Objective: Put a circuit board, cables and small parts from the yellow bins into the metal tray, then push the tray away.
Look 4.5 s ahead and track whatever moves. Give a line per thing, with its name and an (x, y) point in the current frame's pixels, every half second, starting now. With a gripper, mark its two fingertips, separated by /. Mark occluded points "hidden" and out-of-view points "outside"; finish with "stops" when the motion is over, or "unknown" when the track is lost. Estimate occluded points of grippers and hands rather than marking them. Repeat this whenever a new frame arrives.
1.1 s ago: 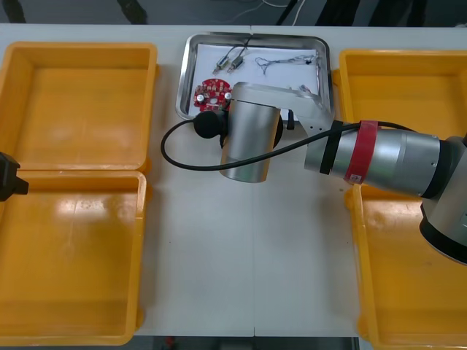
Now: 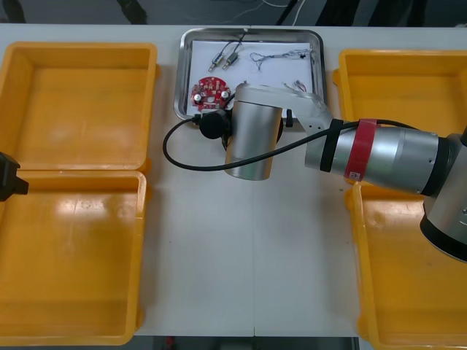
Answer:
robot's right gripper: (252, 127)/(253, 108) (253, 132)/(253, 109) (249, 148)/(250, 123) (271, 161)/(280, 136) (303, 148)/(324, 130) (374, 146)/(400, 141) (438, 165)/(466, 166) (462, 191)/outside (466, 202)/outside outside

